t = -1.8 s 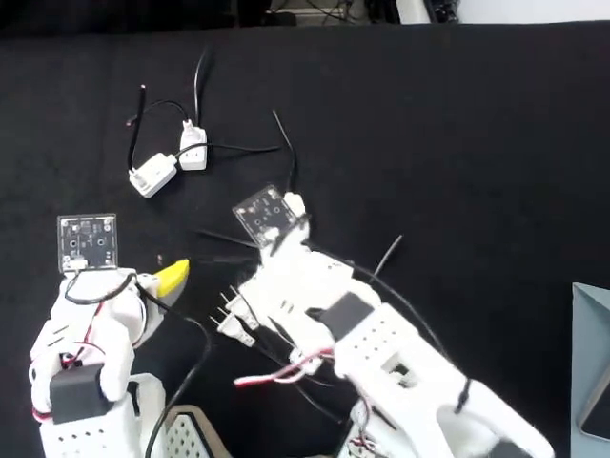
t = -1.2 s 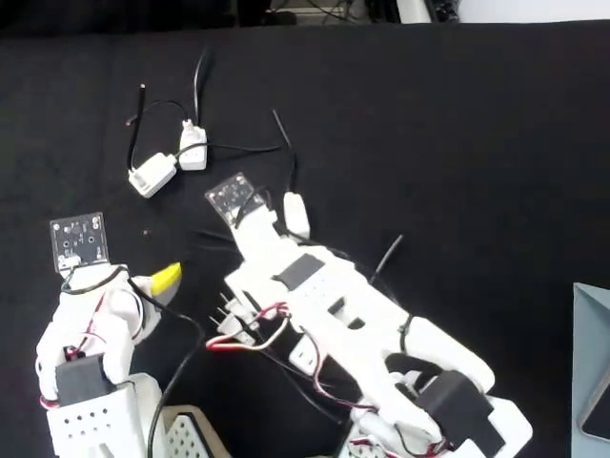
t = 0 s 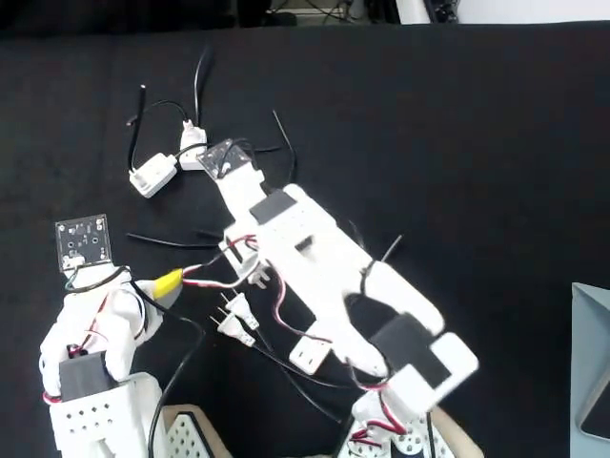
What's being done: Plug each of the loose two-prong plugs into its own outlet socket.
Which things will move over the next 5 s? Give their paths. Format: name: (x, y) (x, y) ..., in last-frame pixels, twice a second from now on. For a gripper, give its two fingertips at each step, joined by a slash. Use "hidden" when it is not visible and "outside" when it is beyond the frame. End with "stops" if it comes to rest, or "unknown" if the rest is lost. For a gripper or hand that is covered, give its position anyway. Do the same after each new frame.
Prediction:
white two-prong plug: (252, 264) (251, 266) hidden hidden hidden hidden hidden hidden (219, 264) (225, 271) (276, 253)
left gripper: (182, 270)/(99, 263) (183, 273)/(100, 265) (183, 273)/(100, 265) (183, 273)/(100, 265) (183, 273)/(100, 265) (183, 274)/(100, 265) (179, 262)/(96, 256) (189, 245)/(107, 245) (210, 229)/(132, 236) (220, 234)/(142, 236) (222, 244)/(142, 241)
right gripper: (242, 263)/(268, 242) (239, 266)/(264, 246) (236, 268)/(259, 250) (236, 268)/(255, 252) (233, 269)/(248, 255) (229, 270)/(243, 258) (231, 249)/(245, 237) (227, 249)/(241, 236) (217, 274)/(231, 260) (217, 281)/(233, 262) (266, 261)/(284, 244)

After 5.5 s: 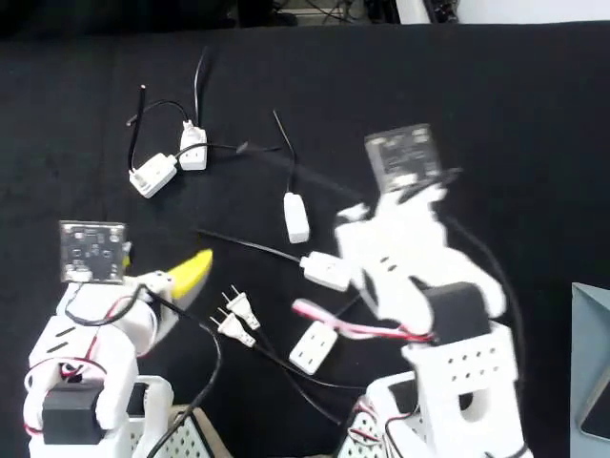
white two-prong plug: (355, 216) (419, 199) (442, 201) (442, 201) (442, 201) (442, 201) (422, 205) (401, 208) (327, 225) (230, 251) (185, 282)
white outlet socket: (313, 347) (313, 347) (313, 347) hidden hidden hidden hidden (201, 280) (201, 280) (201, 280) hidden
left gripper: (211, 250)/(129, 245) (269, 299)/(200, 269) (313, 348)/(274, 324) (288, 325)/(255, 304) (264, 301)/(235, 283) (239, 278)/(215, 262) (229, 278)/(200, 263) (218, 279)/(184, 264) (165, 270)/(118, 262) (98, 260)/(40, 263) (89, 270)/(38, 278)
right gripper: (350, 220)/(367, 211) (412, 201)/(432, 198) (434, 203)/(455, 201) (434, 203)/(455, 201) (434, 203)/(455, 201) (434, 203)/(455, 201) (413, 208)/(434, 204) (393, 212)/(413, 207) (320, 231)/(338, 222) (225, 261)/(240, 245) (183, 290)/(193, 274)

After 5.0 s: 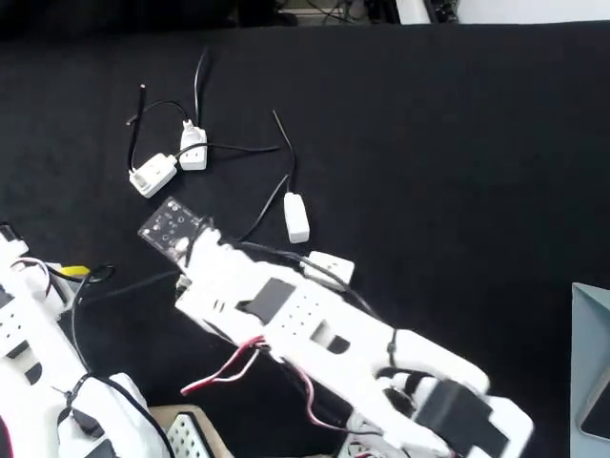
white two-prong plug: (185, 282) (185, 284) (185, 283) (185, 283) (187, 285) (191, 287) (193, 285) (194, 284) (195, 284) (193, 277) (180, 244)
white outlet socket: hidden hidden hidden hidden hidden (203, 279) (203, 279) (203, 279) (204, 279) (201, 272) (188, 237)
left gripper: (89, 270)/(38, 278) (90, 271)/(39, 279) (91, 272)/(40, 280) (91, 272)/(40, 280) (81, 262)/(28, 271) (66, 246)/(9, 257) (118, 227)/(43, 223) (163, 239)/(92, 232) (203, 258)/(142, 252) (231, 266)/(180, 262) (213, 232)/(170, 229)
right gripper: (183, 290)/(193, 274) (183, 292)/(193, 276) (184, 291)/(194, 275) (184, 292)/(194, 275) (185, 292)/(198, 273) (186, 293)/(204, 268) (258, 261)/(281, 239) (292, 247)/(318, 229) (311, 240)/(340, 225) (327, 235)/(357, 222) (327, 234)/(357, 221)

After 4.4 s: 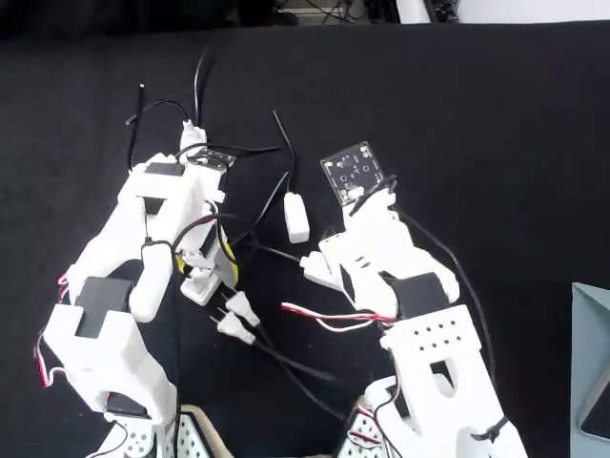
white two-prong plug: (195, 283) (183, 251) (170, 218) (168, 214) (169, 217) (169, 219) (169, 219) hidden (169, 219) hidden hidden
white outlet socket: (204, 279) (191, 244) (178, 210) (176, 206) (177, 209) (177, 210) (177, 210) hidden (177, 210) hidden (177, 210)
white outlet socket: (296, 218) (296, 218) (296, 218) (297, 218) (297, 218) (288, 217) (271, 222) (244, 252) (210, 291) stops
left gripper: (234, 273)/(182, 268) (217, 239)/(172, 235) (199, 205)/(162, 202) (238, 203)/(202, 199) (292, 208)/(254, 204) (305, 212)/(272, 207) (290, 219)/(265, 212) (271, 242)/(243, 234) (235, 287)/(202, 278) (212, 273)/(176, 267) (195, 264)/(166, 262)
right gripper: (327, 235)/(357, 222) (327, 234)/(357, 221) (327, 233)/(357, 221) (345, 224)/(376, 214) (367, 213)/(400, 206) (376, 209)/(410, 203) (376, 209)/(410, 203) (376, 209)/(410, 203) (365, 209)/(399, 201) stops

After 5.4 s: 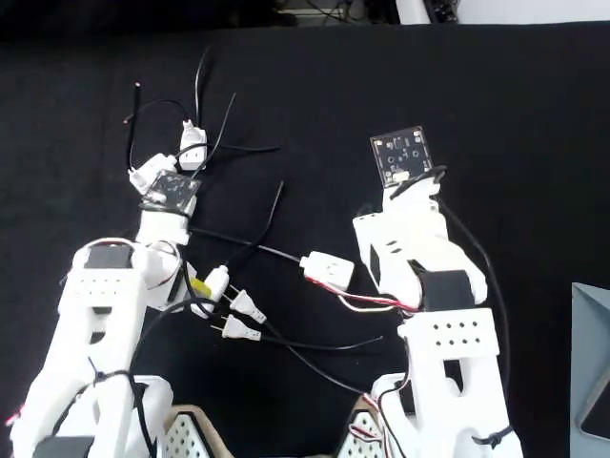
white outlet socket: (210, 292) (206, 298) (204, 298) (202, 299) (198, 294) (197, 293) hidden hidden hidden hidden hidden
white two-prong plug: (237, 329) (242, 330) (241, 329) (240, 328) (240, 330) (240, 330) (240, 330) (240, 330) hidden hidden (252, 290)
left gripper: (211, 294)/(181, 285) (185, 285)/(156, 284) (200, 295)/(171, 291) (215, 305)/(186, 297) (212, 309)/(186, 293) (214, 307)/(183, 290) (238, 335)/(214, 311) (253, 349)/(235, 325) (251, 332)/(238, 318) (263, 303)/(246, 292) (273, 283)/(250, 279)

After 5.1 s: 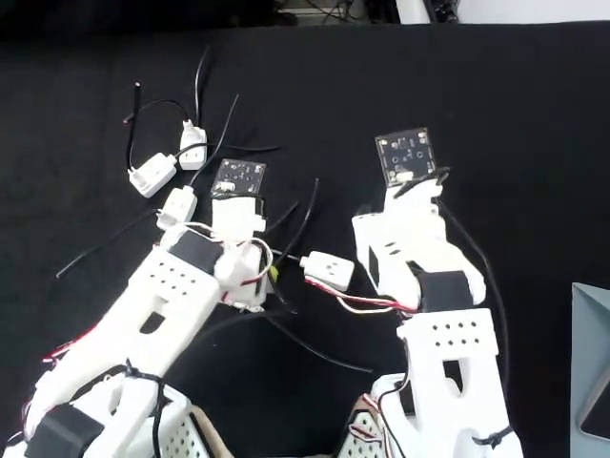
white two-prong plug: (252, 290) (252, 290) hidden hidden hidden hidden hidden hidden hidden hidden (277, 236)
left gripper: (274, 279)/(251, 277) (164, 239)/(144, 240) (160, 252)/(141, 256) (161, 253)/(141, 256) (161, 254)/(142, 258) (159, 254)/(140, 258) (154, 256)/(135, 261) (148, 257)/(129, 261) (148, 257)/(129, 261) (148, 257)/(129, 261) (151, 231)/(124, 235)
right gripper: (364, 210)/(398, 203) (295, 251)/(329, 245) (238, 283)/(270, 279) (241, 290)/(267, 286) (251, 281)/(270, 276) (262, 269)/(281, 263) (266, 278)/(282, 268) (269, 284)/(285, 273) (271, 289)/(287, 278) (269, 274)/(285, 262) (271, 242)/(288, 231)

